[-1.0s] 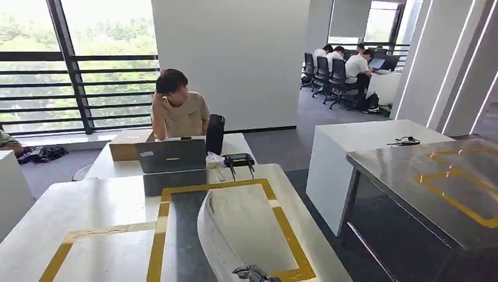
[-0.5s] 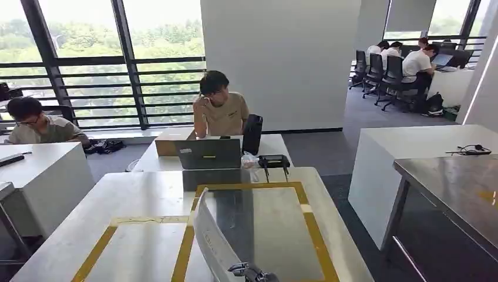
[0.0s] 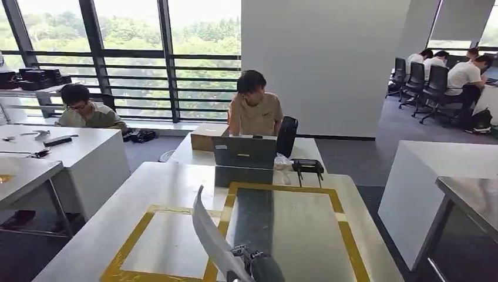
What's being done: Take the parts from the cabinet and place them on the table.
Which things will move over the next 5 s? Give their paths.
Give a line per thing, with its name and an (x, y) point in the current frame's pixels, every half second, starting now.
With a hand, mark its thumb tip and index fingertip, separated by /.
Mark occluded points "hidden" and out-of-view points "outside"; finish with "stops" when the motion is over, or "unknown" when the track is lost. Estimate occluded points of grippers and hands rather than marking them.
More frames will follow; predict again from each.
white curved plastic part: (218, 242) (255, 205) (254, 237) (255, 252) (259, 244) (262, 236) (262, 225) (260, 213) (267, 201) (258, 188) (265, 180)
right robot hand: (231, 252)/(238, 256) (252, 205)/(264, 196) (265, 222)/(277, 207) (275, 217)/(288, 195) (282, 177)/(297, 148) (289, 137)/(306, 101) outside outside outside (420, 279)/(425, 240) outside

